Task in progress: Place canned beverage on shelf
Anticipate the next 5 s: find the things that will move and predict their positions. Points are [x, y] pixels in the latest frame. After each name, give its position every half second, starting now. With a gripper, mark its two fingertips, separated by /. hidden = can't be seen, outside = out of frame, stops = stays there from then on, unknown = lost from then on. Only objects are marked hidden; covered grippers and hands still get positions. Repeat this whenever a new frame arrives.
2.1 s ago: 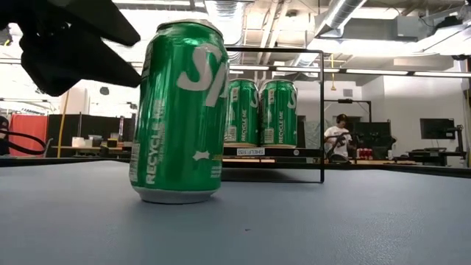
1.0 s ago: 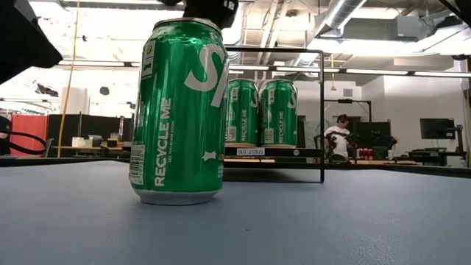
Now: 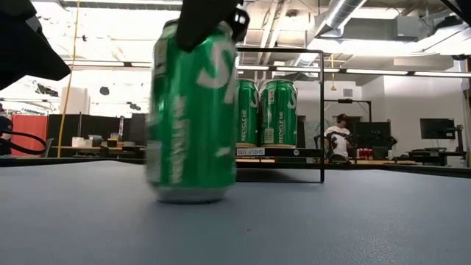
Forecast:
green Sprite can: [194, 111] [203, 7] [202, 7] [198, 63] [196, 98] [196, 100] [202, 106] [204, 107] [203, 106] [206, 107] [207, 110]
robot's left gripper: [73, 25]/outside [73, 34]/outside [78, 38]/outside [39, 58]/[11, 4] [23, 71]/[5, 32] [38, 88]/[40, 60] [74, 98]/[85, 76] [78, 100]/[90, 81] [72, 104]/[85, 85] [75, 102]/[87, 83] [76, 102]/[88, 83]
robot's right gripper: [188, 25]/[194, 58] outside outside [194, 42]/[203, 51] [194, 73]/[197, 76] [201, 75]/[192, 74] [209, 84]/[200, 83] [211, 83]/[199, 84] stops

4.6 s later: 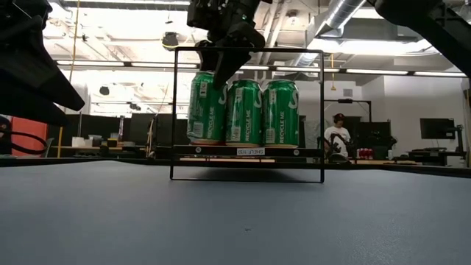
robot's left gripper: [75, 101]/[87, 82] [77, 102]/[90, 84] [79, 104]/[92, 89] [78, 106]/[90, 91] [77, 106]/[90, 91] [78, 106]/[92, 91] [110, 55]/[122, 37] outside outside outside [105, 3]/outside
robot's right gripper: [214, 83]/[201, 85] [207, 79]/[194, 81] [194, 62]/[187, 66] [197, 81]/[196, 81] [199, 84]/[198, 84] [198, 45]/[198, 45] outside outside outside outside [386, 6]/[386, 6]

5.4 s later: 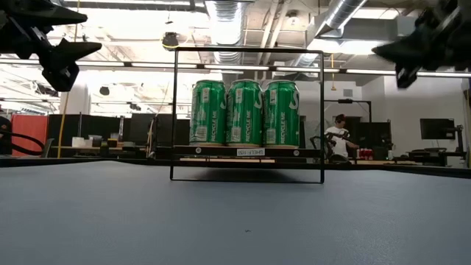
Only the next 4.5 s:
robot's left gripper: [103, 33]/[90, 7] [104, 50]/[94, 27] [105, 55]/[96, 33] stops
robot's right gripper: [369, 48]/[369, 48] [365, 70]/[365, 70] stops

